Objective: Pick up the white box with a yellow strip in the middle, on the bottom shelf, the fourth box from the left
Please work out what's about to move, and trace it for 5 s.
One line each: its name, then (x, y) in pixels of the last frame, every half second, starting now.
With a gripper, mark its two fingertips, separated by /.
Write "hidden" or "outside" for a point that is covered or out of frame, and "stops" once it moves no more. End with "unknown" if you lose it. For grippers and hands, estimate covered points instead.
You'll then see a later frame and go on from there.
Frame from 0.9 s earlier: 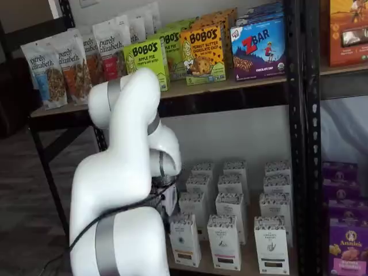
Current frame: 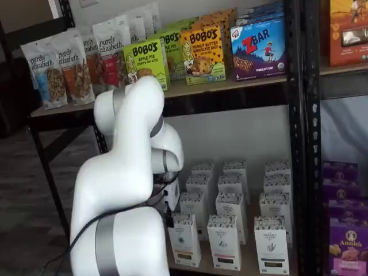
white box with yellow strip: (185, 240) (185, 240) (185, 240) (185, 240) (185, 240) (184, 240) (183, 240) (179, 244) (175, 248) (171, 247) (168, 239)
gripper: (171, 221)/(176, 205) (175, 221)/(181, 206) (178, 226)/(183, 210) (178, 228)/(183, 213) (179, 229)/(183, 216) (179, 229)/(183, 217) (180, 228)/(183, 219) (176, 232)/(180, 222) (171, 234)/(174, 224) (167, 232)/(170, 222) (162, 226)/(166, 215)

